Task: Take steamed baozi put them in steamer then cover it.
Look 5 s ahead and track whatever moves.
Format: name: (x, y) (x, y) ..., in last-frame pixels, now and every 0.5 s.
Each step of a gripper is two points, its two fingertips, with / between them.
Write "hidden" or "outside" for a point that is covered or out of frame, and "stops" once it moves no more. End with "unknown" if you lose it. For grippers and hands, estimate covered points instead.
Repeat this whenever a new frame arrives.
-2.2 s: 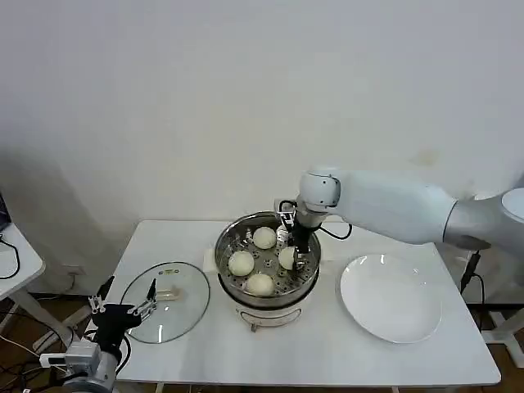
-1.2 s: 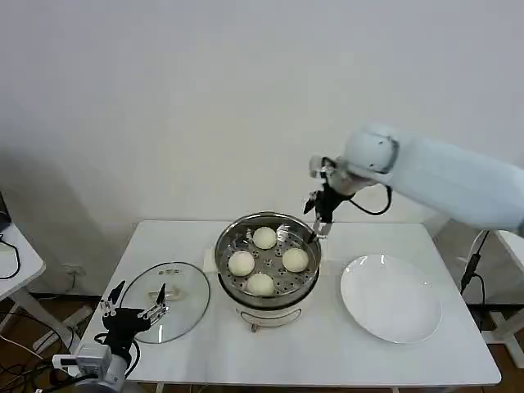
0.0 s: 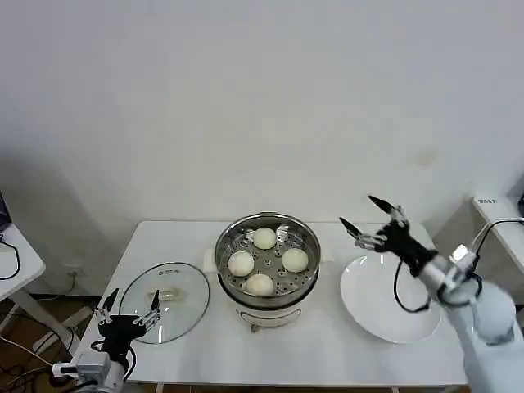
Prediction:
glass lid with white handle: (165, 302) (165, 302) (165, 302) (165, 302) (165, 302) (165, 302) (165, 302) (165, 302) (164, 302) (158, 301) (145, 300)
robot's left gripper: (122, 283)/(157, 285) (116, 285)/(152, 287) (126, 289)/(156, 302) (151, 288)/(164, 306) (159, 283)/(168, 301) (162, 272)/(168, 290) (163, 269)/(169, 287) (165, 264)/(171, 281) (168, 277)/(168, 277) (166, 279)/(166, 279) (153, 278)/(153, 278)
robot's right gripper: (345, 214)/(371, 196) (377, 270)/(406, 264) (391, 278)/(421, 278) (399, 272)/(431, 272) (402, 276)/(434, 277) (402, 279)/(434, 280) (401, 280)/(434, 281) (401, 284)/(433, 284) (398, 287)/(431, 288) (397, 289)/(430, 289) (395, 283)/(427, 283)

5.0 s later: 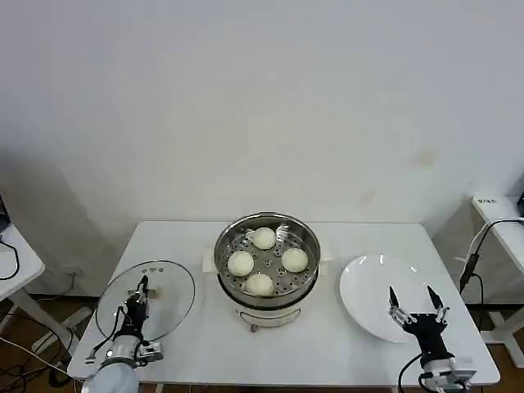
glass lid with white handle: (145, 300) (126, 295) (151, 267) (176, 240) (222, 237) (254, 244) (269, 248) (268, 247) (268, 249) (268, 252) (270, 254)
robot's left gripper: (153, 278)/(153, 278) (128, 270)/(128, 270) (115, 230)/(115, 230) (170, 207)/(170, 207) (228, 210)/(228, 210) (264, 219)/(264, 219) (279, 222)/(279, 222) (277, 221)/(277, 221) (277, 226)/(277, 226) (279, 227)/(279, 227) (282, 229)/(282, 229)

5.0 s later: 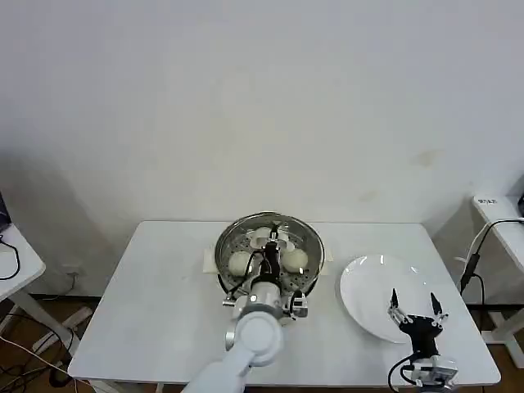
robot's left gripper: (282, 229)/(282, 229) (278, 227)/(278, 227) (278, 229)/(278, 229) (279, 219)/(280, 240) (276, 213)/(277, 234) (274, 217)/(276, 238) (266, 221)/(269, 242) (243, 226)/(251, 247) (187, 223)/(214, 243) (166, 275)/(197, 287) (155, 294)/(186, 302)
robot's right gripper: (398, 285)/(430, 289) (398, 285)/(430, 289) (398, 285)/(430, 289) (400, 284)/(432, 288) (401, 285)/(433, 289) (403, 286)/(435, 290) (402, 287)/(434, 290) (393, 286)/(425, 287) (378, 286)/(408, 285) (367, 295)/(396, 293) (363, 299)/(391, 296)

